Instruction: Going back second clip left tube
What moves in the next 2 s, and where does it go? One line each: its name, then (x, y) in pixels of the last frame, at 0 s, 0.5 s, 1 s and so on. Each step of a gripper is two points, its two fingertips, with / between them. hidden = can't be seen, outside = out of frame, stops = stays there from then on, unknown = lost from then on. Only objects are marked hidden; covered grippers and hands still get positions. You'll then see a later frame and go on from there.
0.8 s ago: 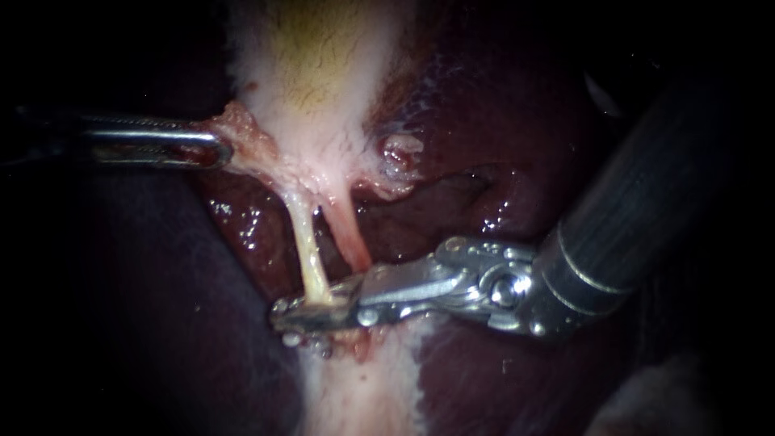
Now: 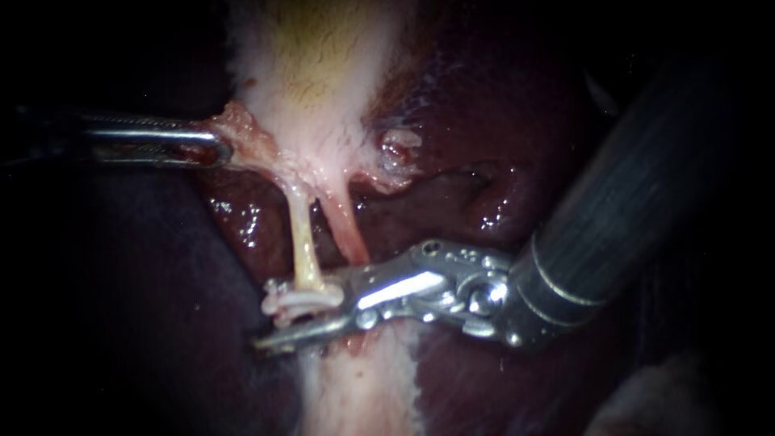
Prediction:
white surgical clip: (303, 298) (312, 285) (320, 275) stops
right gripper: (268, 288)/(253, 345) (317, 253)/(310, 318) (376, 220)/(372, 292) (440, 218)/(437, 291) (460, 219)/(461, 294)

